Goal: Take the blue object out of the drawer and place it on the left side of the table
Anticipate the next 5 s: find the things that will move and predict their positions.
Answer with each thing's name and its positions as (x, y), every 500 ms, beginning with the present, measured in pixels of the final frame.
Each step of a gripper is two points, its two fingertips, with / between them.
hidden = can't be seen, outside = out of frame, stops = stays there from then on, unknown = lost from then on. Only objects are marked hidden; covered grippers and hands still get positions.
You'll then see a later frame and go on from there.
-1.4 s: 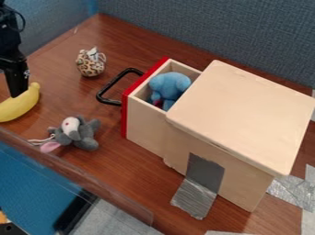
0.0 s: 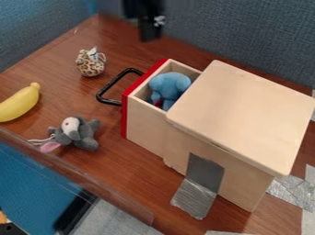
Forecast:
blue plush toy: (169, 91) (169, 91) (169, 91) (169, 91) (169, 91) (170, 90) (168, 96) (146, 58) (81, 41) (46, 46) (40, 58)
black robot gripper: (150, 40)/(131, 18) (178, 62)/(165, 38) (188, 87)/(178, 63) (176, 87)/(168, 65) (172, 87)/(166, 69) (168, 87)/(164, 74) (165, 94)/(162, 82) (137, 52)/(133, 44) (74, 35)/(65, 27) (40, 40)/(29, 34) (35, 50)/(17, 42)

